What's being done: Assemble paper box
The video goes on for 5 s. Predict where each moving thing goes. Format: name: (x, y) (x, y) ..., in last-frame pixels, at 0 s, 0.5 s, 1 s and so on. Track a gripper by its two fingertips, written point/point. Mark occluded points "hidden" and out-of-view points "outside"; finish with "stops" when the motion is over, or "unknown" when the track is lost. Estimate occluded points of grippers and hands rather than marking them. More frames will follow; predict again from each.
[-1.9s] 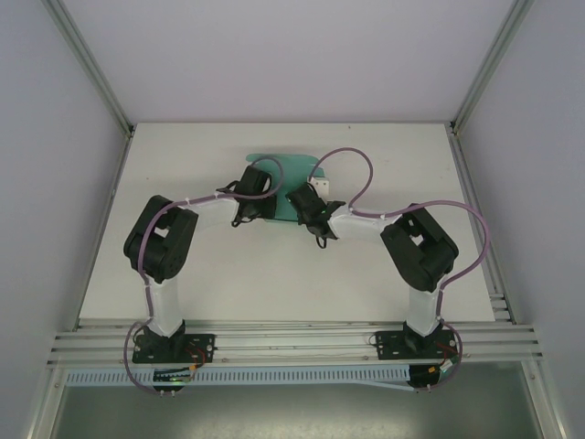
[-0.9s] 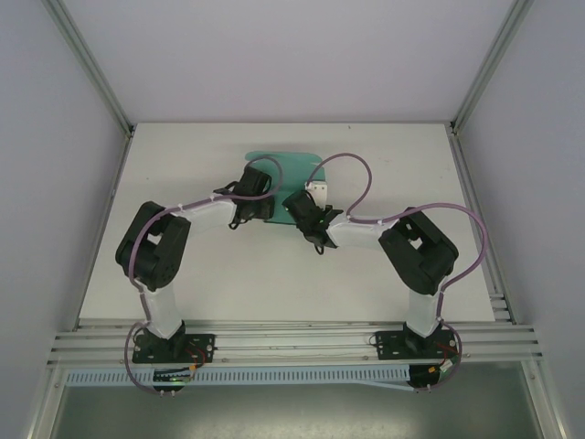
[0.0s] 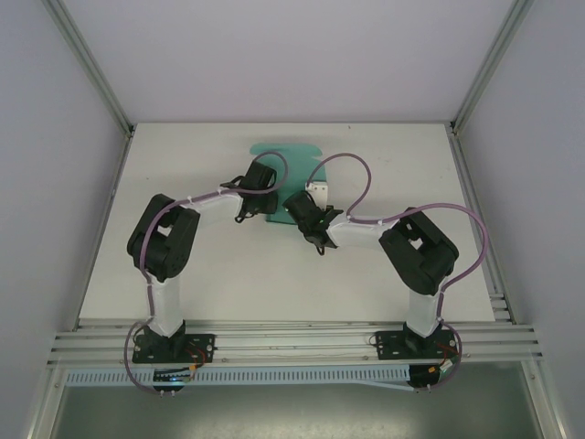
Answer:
teal paper box: (290, 181) (287, 179) (291, 189) (294, 197) (296, 198) stops
robot's left gripper: (262, 198)/(270, 199) (265, 198)/(266, 198) (240, 199)/(271, 202) (233, 197)/(263, 197) (232, 182)/(261, 184) (233, 189)/(262, 191) (232, 194)/(261, 196) (224, 195)/(254, 196) stops
robot's right gripper: (314, 206)/(316, 206) (312, 205)/(313, 205) (314, 210)/(316, 210) (307, 219)/(320, 219) (312, 190)/(338, 189) (312, 213)/(329, 214) (320, 220)/(320, 220) (322, 214)/(323, 214) (316, 217)/(323, 215) (312, 205)/(327, 203) (315, 219)/(327, 217)

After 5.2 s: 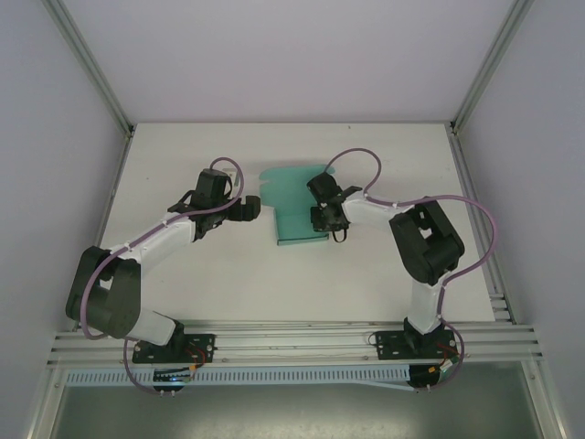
teal paper box: (299, 201) (294, 195) (289, 189) (284, 181) (283, 177) (292, 181) (297, 186) (297, 197) stops
robot's left gripper: (224, 199)/(253, 200) (215, 199)/(244, 196) (254, 194)/(272, 193) (264, 183)/(279, 188) (258, 173)/(277, 180) (260, 179)/(282, 186) (201, 193)/(232, 189) (196, 200)/(228, 195) (206, 195)/(237, 193) (240, 168)/(265, 180) (264, 166)/(276, 184)
robot's right gripper: (318, 220)/(325, 219) (322, 216)/(323, 216) (295, 182)/(295, 181) (285, 178)/(286, 177) (287, 172)/(288, 172) (297, 181)/(297, 180) (318, 196)/(318, 196) (321, 214)/(322, 213) (314, 212)/(328, 211) (323, 179)/(353, 168) (319, 180)/(331, 161)

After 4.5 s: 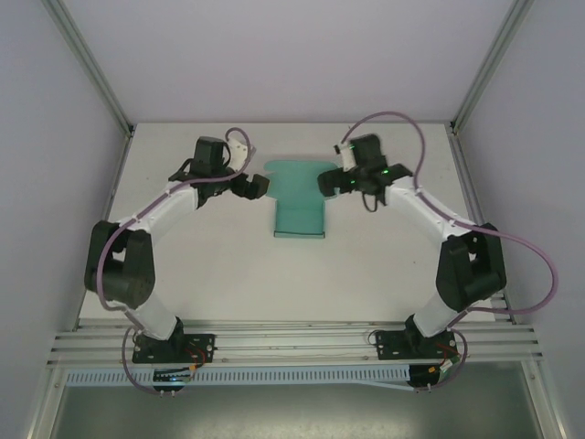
teal paper box: (300, 197) (299, 197) (298, 198) (300, 189) (293, 168) (292, 168) (295, 173) (292, 181) (290, 198) (285, 198) (285, 198)
robot's left gripper: (240, 168)/(266, 179) (264, 166)/(276, 184) (270, 173)/(272, 177) (272, 172)/(272, 172) (268, 140)/(268, 140) (270, 149)/(270, 149) (276, 155)/(276, 155) (272, 176)/(273, 176) (256, 202)/(284, 200) (235, 182)/(264, 176) (258, 186)/(278, 184)
robot's right gripper: (324, 178)/(353, 167) (319, 180)/(331, 161) (326, 181)/(329, 176) (328, 175)/(328, 175) (321, 148)/(321, 148) (317, 149)/(317, 149) (319, 157)/(319, 157) (317, 173)/(317, 173) (314, 186)/(314, 186) (311, 200)/(311, 200) (311, 204)/(311, 204)

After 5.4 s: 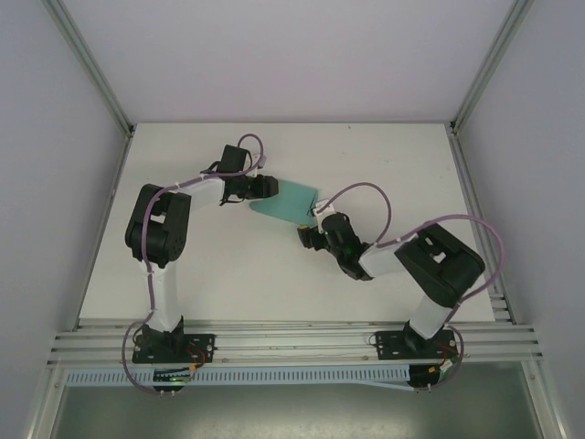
teal paper box: (286, 202) (286, 205) (288, 207) (286, 209) (286, 204) (300, 192) (309, 189) (311, 195) (311, 198) (310, 206) (308, 211)
robot's left gripper: (267, 189)/(278, 188) (265, 193)/(272, 192) (265, 198)/(268, 197) (263, 202)/(264, 201) (259, 199)/(261, 199) (253, 160)/(275, 175) (290, 178)/(296, 213) (289, 180)/(291, 213) (291, 187)/(293, 204) (292, 199)/(293, 213) (281, 211)/(282, 223)
robot's right gripper: (303, 222)/(324, 212) (308, 193)/(333, 192) (308, 194)/(329, 202) (299, 195)/(316, 205) (297, 189)/(302, 194) (307, 173)/(312, 178) (329, 174)/(334, 183) (328, 184)/(332, 195) (328, 184)/(331, 195) (349, 160)/(362, 188) (355, 158)/(380, 160)

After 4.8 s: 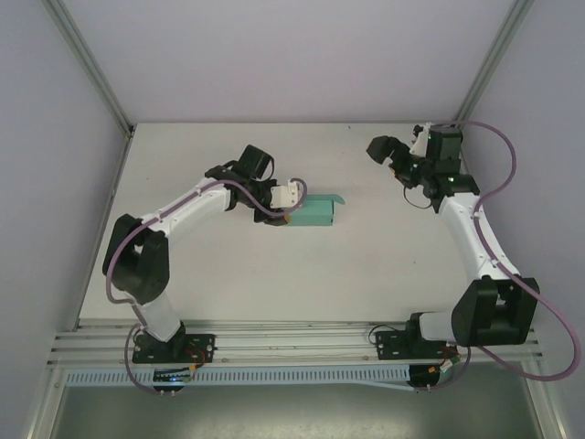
teal paper box: (310, 210) (306, 213) (302, 216) (299, 217) (297, 216) (295, 215) (292, 215) (289, 216) (287, 216) (285, 215) (284, 212)
robot's left gripper: (288, 203)/(288, 216) (281, 216)/(282, 227) (282, 214)/(284, 225) (282, 212)/(283, 223) (280, 210)/(282, 220) (277, 209)/(281, 220) (276, 197)/(286, 222) (261, 185)/(277, 210) (248, 189)/(258, 202) (254, 197)/(256, 201) (257, 195)/(257, 195)
robot's right gripper: (371, 145)/(393, 159) (325, 185)/(343, 175) (321, 202)/(332, 193) (326, 195)/(326, 195) (322, 193)/(322, 193) (320, 199)/(320, 199) (316, 200)/(316, 200) (314, 201)/(314, 201) (313, 202)/(313, 202) stops

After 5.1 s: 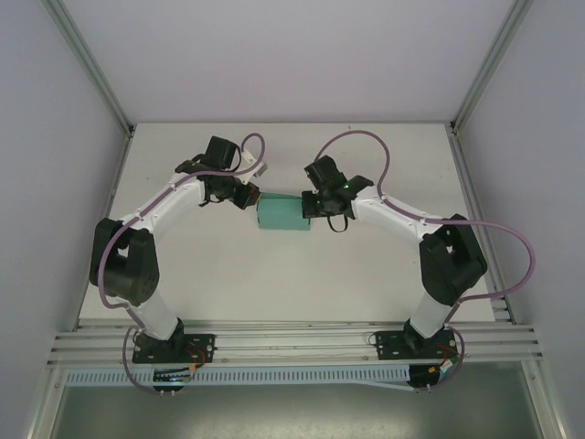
teal paper box: (283, 211) (284, 212) (284, 212) (284, 212) (287, 213) (290, 213) (298, 214) stops
robot's left gripper: (257, 195)/(257, 195) (260, 193)/(260, 193) (257, 197)/(257, 197) (257, 200)/(257, 200) (260, 204)/(260, 204) (264, 208)/(264, 208) (273, 207)/(273, 207) (276, 207)/(276, 207) (273, 209)/(283, 212) (259, 205)/(283, 208) (256, 207)/(276, 204)
robot's right gripper: (308, 203)/(308, 203) (310, 200)/(310, 200) (307, 199)/(307, 199) (307, 198)/(307, 198) (310, 200)/(310, 200) (308, 204)/(315, 203) (298, 204)/(326, 199) (317, 192)/(339, 193) (320, 197)/(328, 199) stops

